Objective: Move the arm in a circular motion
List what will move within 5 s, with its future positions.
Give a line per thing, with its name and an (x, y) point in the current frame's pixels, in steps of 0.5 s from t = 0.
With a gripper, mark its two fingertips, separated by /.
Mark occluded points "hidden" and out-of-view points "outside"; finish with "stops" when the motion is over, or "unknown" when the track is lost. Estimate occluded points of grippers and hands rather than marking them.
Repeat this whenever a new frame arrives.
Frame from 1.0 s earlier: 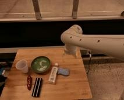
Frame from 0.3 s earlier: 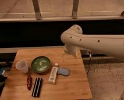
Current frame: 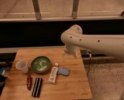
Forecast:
robot's right gripper: (64, 56)/(76, 58) (64, 56)/(76, 58) (64, 56)/(76, 58) (64, 53)/(76, 54) (56, 46)/(68, 46) (43, 47)/(54, 45) (35, 55)/(47, 52) (44, 60)/(56, 58) (59, 60)/(72, 60) (68, 54)/(80, 54) (61, 50)/(72, 49)

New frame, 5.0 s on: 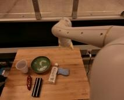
robot's right gripper: (61, 50)/(72, 49) (47, 56)/(58, 54) (47, 62)/(59, 60) (62, 60)/(75, 59) (64, 50)/(75, 49) (51, 48)/(62, 46) (41, 56)/(53, 52) (41, 68)/(54, 64) (50, 68)/(63, 66) (55, 57)/(68, 56) (49, 50)/(61, 47)

